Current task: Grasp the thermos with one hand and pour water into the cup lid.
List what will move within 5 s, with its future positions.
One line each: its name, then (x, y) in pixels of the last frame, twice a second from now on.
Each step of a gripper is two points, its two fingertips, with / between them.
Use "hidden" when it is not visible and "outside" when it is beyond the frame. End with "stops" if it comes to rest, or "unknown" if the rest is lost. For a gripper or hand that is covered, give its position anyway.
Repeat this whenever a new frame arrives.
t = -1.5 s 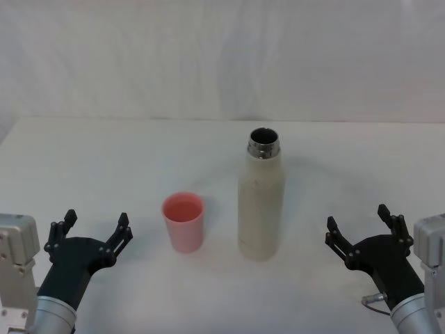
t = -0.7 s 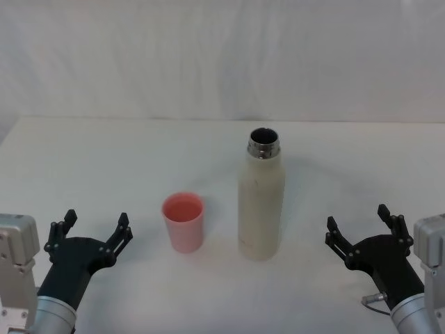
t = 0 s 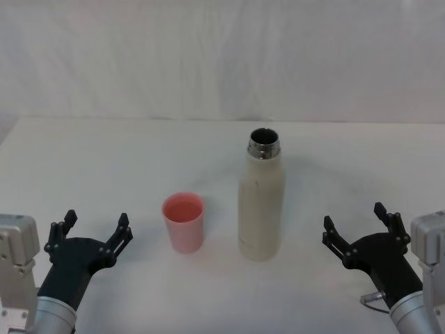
robot's right gripper: (329, 219)/(377, 208) (328, 228)/(376, 211) (302, 233)/(345, 214) (273, 230)/(313, 211) (260, 222)/(299, 204) (252, 217)/(291, 200) (246, 212)/(285, 196) (243, 211)/(282, 195) (239, 208)/(278, 192) (237, 202)/(276, 187) (234, 200)/(273, 185)

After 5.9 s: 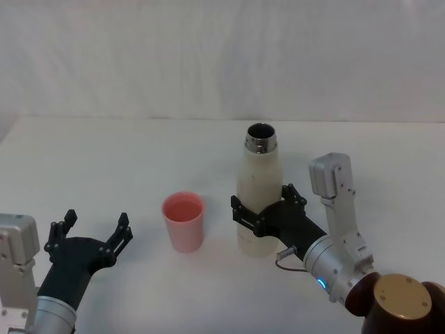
cream thermos bottle: (259, 192) (268, 187) (273, 178) (268, 169) (261, 169) (261, 171) (261, 173) stops
robot's right gripper: (235, 200)/(272, 186) (240, 198)/(278, 182) (253, 187)/(292, 165) (246, 181)/(282, 154) (244, 187)/(274, 154) (244, 188)/(267, 153) (250, 189)/(268, 153) (251, 190)/(266, 153) (253, 192)/(265, 155) (254, 192)/(264, 155) (253, 190)/(262, 153)

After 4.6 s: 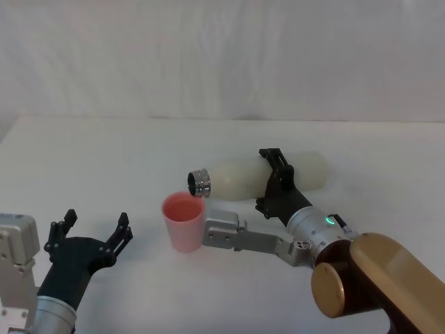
cream thermos bottle: (260, 177) (258, 175) (257, 174) (256, 174) (255, 174) (254, 173) (256, 171) (256, 169) stops
robot's right gripper: (254, 192)/(264, 155) (253, 190)/(262, 153) (252, 189)/(260, 152) (253, 189)/(260, 152) (251, 190)/(257, 153) (251, 189)/(256, 152) (253, 187)/(257, 150) (253, 184)/(257, 148) stops

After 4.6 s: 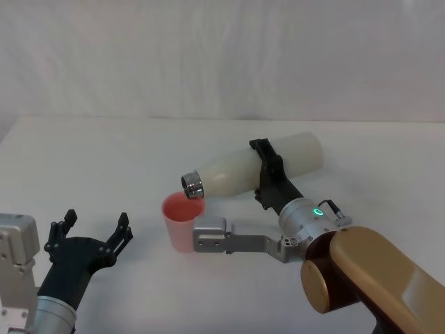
cream thermos bottle: (254, 166) (255, 166) (255, 165) (255, 165) (254, 164) (255, 163) (255, 162) (256, 162) (257, 163) (263, 162) (279, 160)
robot's right gripper: (252, 182)/(254, 146) (252, 182)/(254, 145) (253, 181)/(254, 145) (252, 181)/(253, 145) (252, 180)/(253, 144) (253, 180)/(253, 143) (253, 178)/(254, 142) (253, 178)/(253, 142) (253, 179)/(255, 143) (254, 178)/(266, 140) (269, 177)/(295, 141)

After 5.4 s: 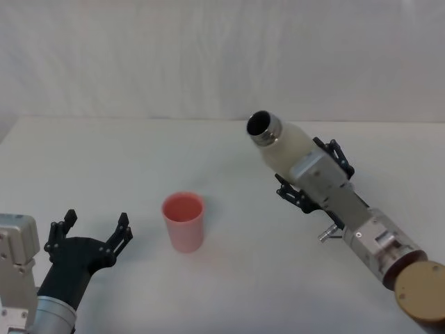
cream thermos bottle: (298, 157) (302, 159) (287, 167) (280, 173) (272, 179) (265, 185) (266, 188) (267, 191) (267, 193) (267, 196) (268, 198)
robot's right gripper: (281, 175)/(317, 145) (277, 172)/(317, 151) (262, 179)/(299, 163) (249, 185)/(285, 170) (242, 190)/(278, 175) (240, 195)/(276, 179) (241, 198)/(276, 181) (242, 200)/(277, 184) (242, 202)/(277, 186) (242, 205)/(277, 188) (243, 209)/(278, 192)

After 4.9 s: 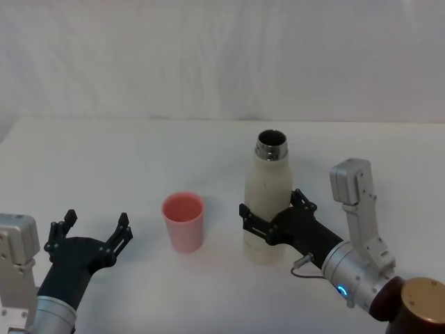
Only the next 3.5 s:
robot's right gripper: (243, 208)/(277, 192) (242, 209)/(279, 192) (242, 209)/(279, 192) (244, 210)/(281, 193) (250, 217)/(286, 199) (273, 230)/(310, 214) (278, 256)/(314, 238) (266, 258)/(303, 241)

